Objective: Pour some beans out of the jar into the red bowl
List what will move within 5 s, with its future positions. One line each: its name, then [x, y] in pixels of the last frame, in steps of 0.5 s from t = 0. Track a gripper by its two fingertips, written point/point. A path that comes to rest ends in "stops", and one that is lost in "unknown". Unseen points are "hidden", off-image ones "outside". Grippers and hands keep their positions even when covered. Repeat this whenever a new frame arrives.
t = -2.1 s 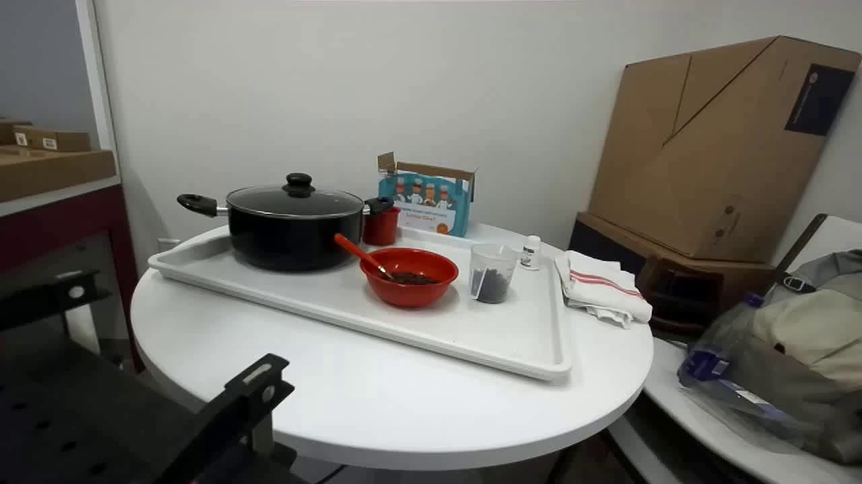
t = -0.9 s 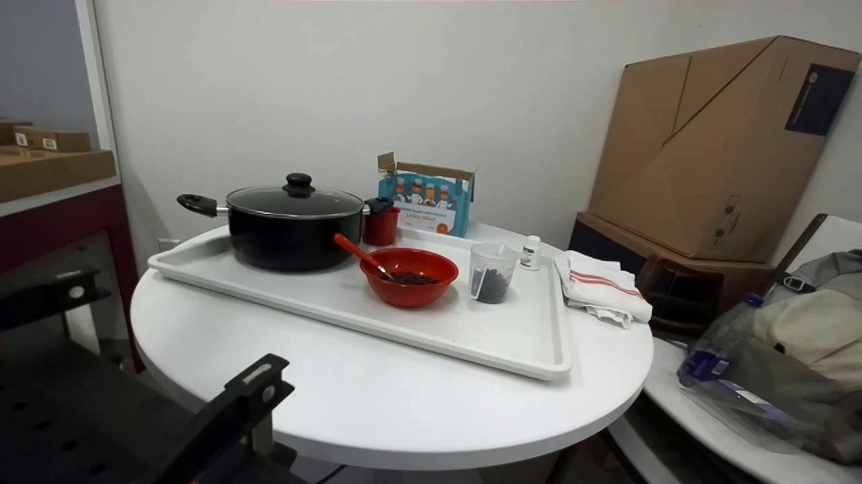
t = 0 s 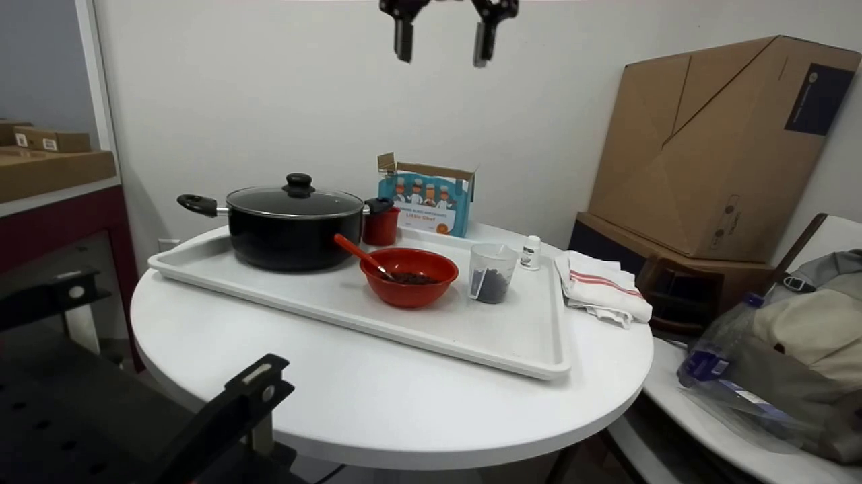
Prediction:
clear plastic measuring cup with beans: [492, 273] [492, 273] [492, 273] [492, 273] [492, 273] [492, 273] [492, 273] [492, 273] [492, 273] [497, 243] [503, 213]
gripper: [477, 66]/[408, 63] [554, 167]/[486, 162] [535, 212]/[477, 201] [533, 244]/[477, 229] [522, 254]/[468, 238] [515, 260]/[463, 244] [497, 271]/[466, 262] [506, 270]/[462, 256] [495, 275]/[471, 267] [493, 271]/[479, 268] [535, 231]/[520, 228]

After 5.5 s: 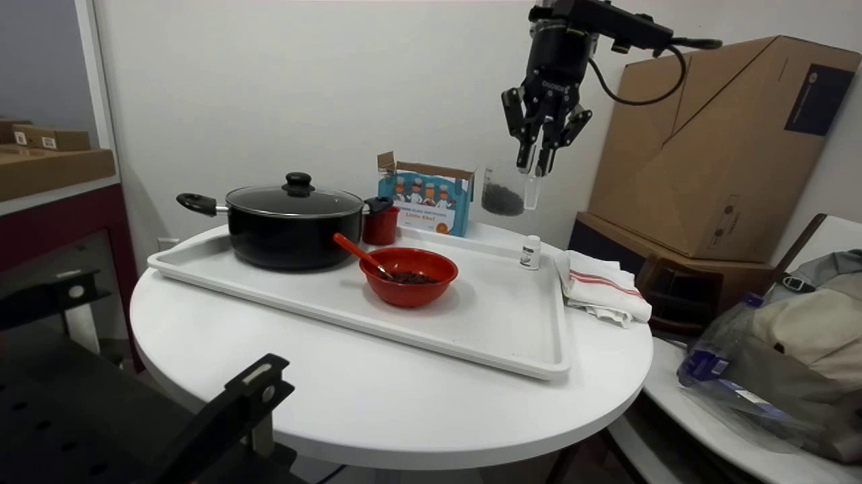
clear plastic measuring cup with beans: [508, 186] [467, 210] [455, 222] [470, 215] [475, 207] [471, 198] [467, 190] [463, 175] [460, 161] [459, 155] [458, 149]
gripper: [541, 178]/[527, 175] [498, 190]/[486, 187] [493, 196]/[484, 195] [501, 174]/[498, 174] [491, 166]/[492, 170] [484, 160]/[486, 167] [478, 156]/[482, 162] [456, 139]/[462, 143] [458, 121]/[466, 124] [453, 113]/[461, 116] [444, 107]/[452, 110]

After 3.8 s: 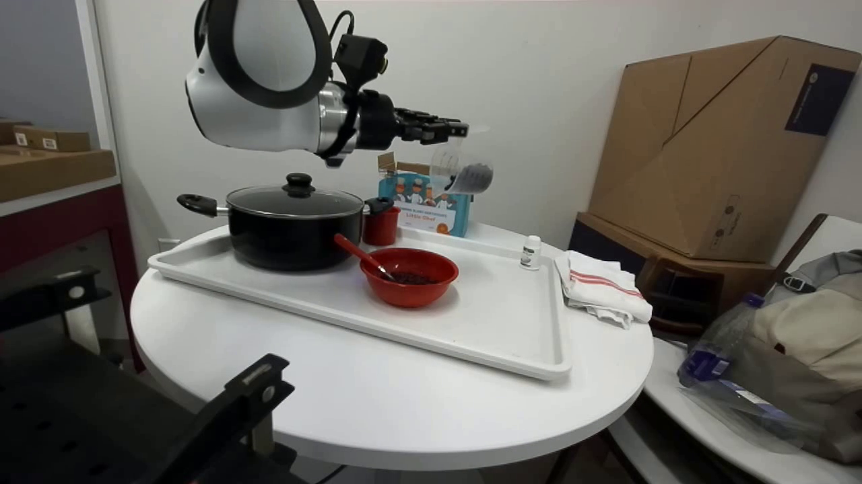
clear plastic measuring cup with beans: [461, 164] [460, 158] [459, 151] [458, 145] [459, 140] [459, 137] [461, 139] [466, 145] [464, 158] [472, 188] [481, 221]
gripper: [456, 127]/[463, 131] [458, 114]/[466, 117] [446, 110]/[454, 113] [443, 102]/[451, 104] [443, 97]/[452, 99] [442, 92]/[451, 94] [443, 95]/[452, 97] [450, 98]/[458, 101] [449, 112]/[456, 118] [472, 135]/[476, 142] [493, 168]/[492, 178]

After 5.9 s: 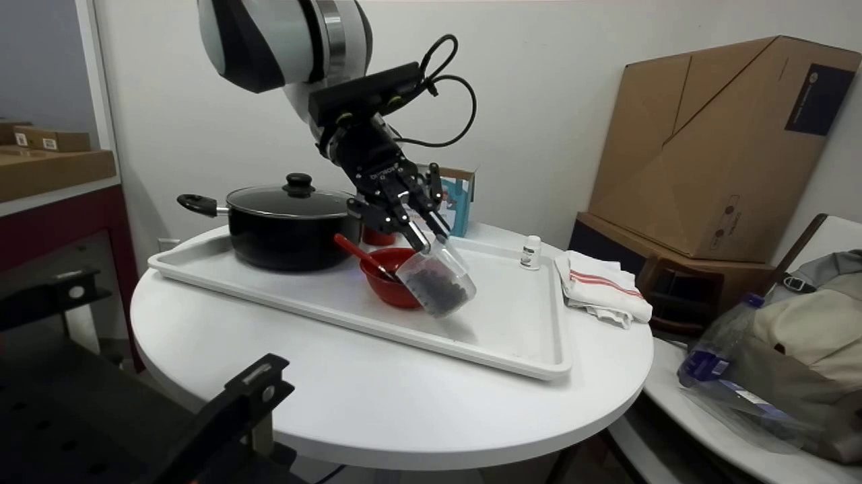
clear plastic measuring cup with beans: [436, 277] [465, 240] [494, 202] [517, 188] [529, 219] [519, 245] [509, 272] [505, 282] stops
gripper: [446, 240]/[431, 249] [474, 242]/[455, 247] [503, 199]/[484, 200] [520, 159]/[504, 158] [523, 214]/[509, 211] [501, 238]/[488, 234] [497, 268]/[484, 263] [504, 282]/[478, 272] [510, 235]/[461, 220] [450, 159]/[404, 151] [377, 125]/[331, 121]

